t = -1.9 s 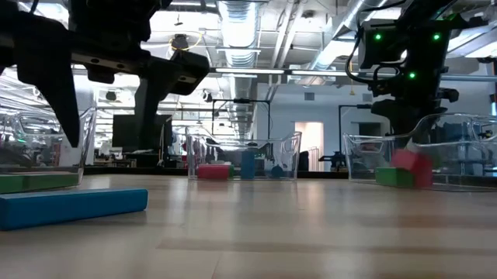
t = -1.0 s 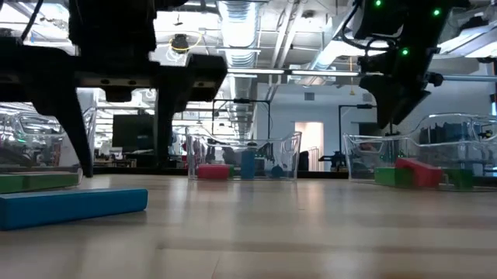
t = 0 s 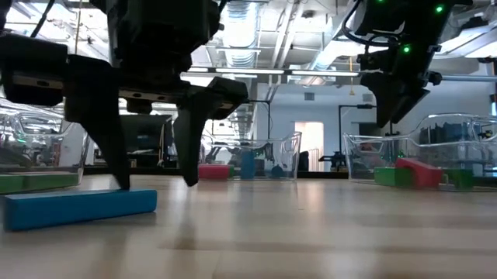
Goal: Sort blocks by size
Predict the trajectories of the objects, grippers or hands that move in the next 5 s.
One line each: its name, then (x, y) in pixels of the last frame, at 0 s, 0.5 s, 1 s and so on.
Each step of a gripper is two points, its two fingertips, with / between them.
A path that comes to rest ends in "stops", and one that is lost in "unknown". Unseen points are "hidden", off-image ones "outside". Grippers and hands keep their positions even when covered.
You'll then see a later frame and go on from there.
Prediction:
long blue block: (81, 208) (167, 196) (190, 191) (192, 191) (192, 191) (191, 191) (191, 191) (182, 191) (195, 182) (220, 139) (216, 98)
robot's left gripper: (189, 189)/(136, 195) (224, 178)/(192, 187) (245, 147)/(220, 156) (221, 151)/(183, 158) (203, 170)/(161, 176) (211, 171)/(169, 180) (205, 199)/(163, 205) (188, 200)/(168, 202) (211, 181)/(193, 184) (223, 138)/(207, 141) (218, 100)/(205, 101)

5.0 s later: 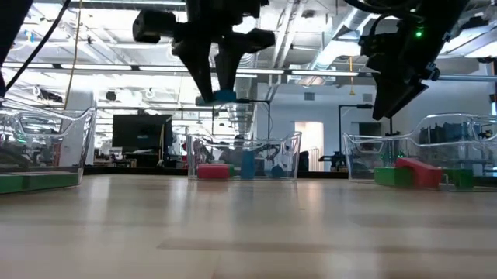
long blue block: (216, 98) (197, 33) (152, 19) (106, 4) (68, 3) (28, 10) (16, 38) (11, 70) (7, 104) (4, 142) (3, 167)
robot's left gripper: (218, 100)/(205, 101) (207, 33)/(197, 31) outside outside outside (48, 5)/outside (33, 26)/(8, 13) (19, 89)/outside (9, 110)/outside (22, 117)/outside (30, 117)/(3, 111)
robot's right gripper: (374, 119)/(386, 116) (372, 118)/(384, 115) (367, 116)/(379, 114) (365, 115)/(376, 113) (364, 115)/(375, 113) (363, 115)/(375, 113) (363, 121)/(374, 119) stops

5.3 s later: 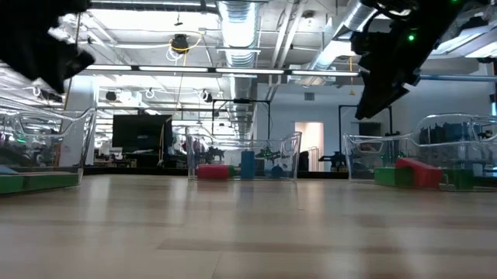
robot's left gripper: (63, 88)/(39, 78) (115, 22)/(100, 11) (119, 3)/outside (116, 9)/outside (118, 19)/(104, 10) (117, 25)/(107, 18) (117, 50)/(108, 45) (116, 64)/(106, 60) stops
robot's right gripper: (355, 118)/(365, 116) (333, 49)/(336, 55) outside/(359, 5) outside/(378, 6) (396, 15)/(386, 30) (403, 27)/(394, 40) (399, 40)/(393, 51) (397, 47)/(391, 56) (396, 56)/(390, 65) (392, 63)/(390, 71) (392, 63)/(390, 71)

